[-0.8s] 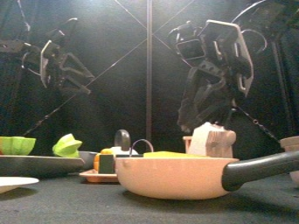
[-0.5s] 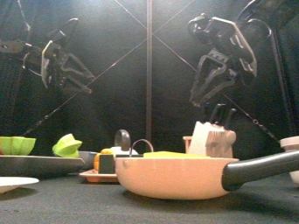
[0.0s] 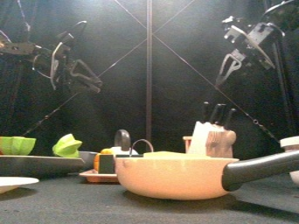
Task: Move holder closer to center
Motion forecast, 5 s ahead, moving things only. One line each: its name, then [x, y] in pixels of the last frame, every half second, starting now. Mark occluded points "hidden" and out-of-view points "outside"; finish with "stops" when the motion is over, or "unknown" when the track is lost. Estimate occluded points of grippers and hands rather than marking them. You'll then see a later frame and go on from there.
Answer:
wooden knife holder with knives: [211, 142] [211, 142] [211, 142] [210, 142] [211, 142] [212, 141] [217, 138] [219, 137] [219, 133] [217, 130] [215, 130]
robot's left gripper: [89, 82] [126, 100] [163, 121] [174, 137] [179, 137] [182, 137] [186, 126] [188, 126] [187, 124] [184, 119] [182, 113]
robot's right gripper: [225, 77] [244, 114] [241, 128] [235, 135] [231, 136] [228, 128] [235, 124] [237, 122] [237, 116] [230, 104] [237, 110]

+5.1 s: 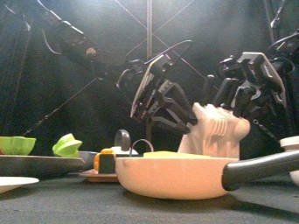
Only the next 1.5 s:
wooden knife holder with knives: [215, 130] [215, 130] [210, 130] [207, 131]
robot's left gripper: [181, 114] [177, 114] [173, 110] [169, 115]
robot's right gripper: [237, 109] [238, 110] [231, 95] [239, 101]

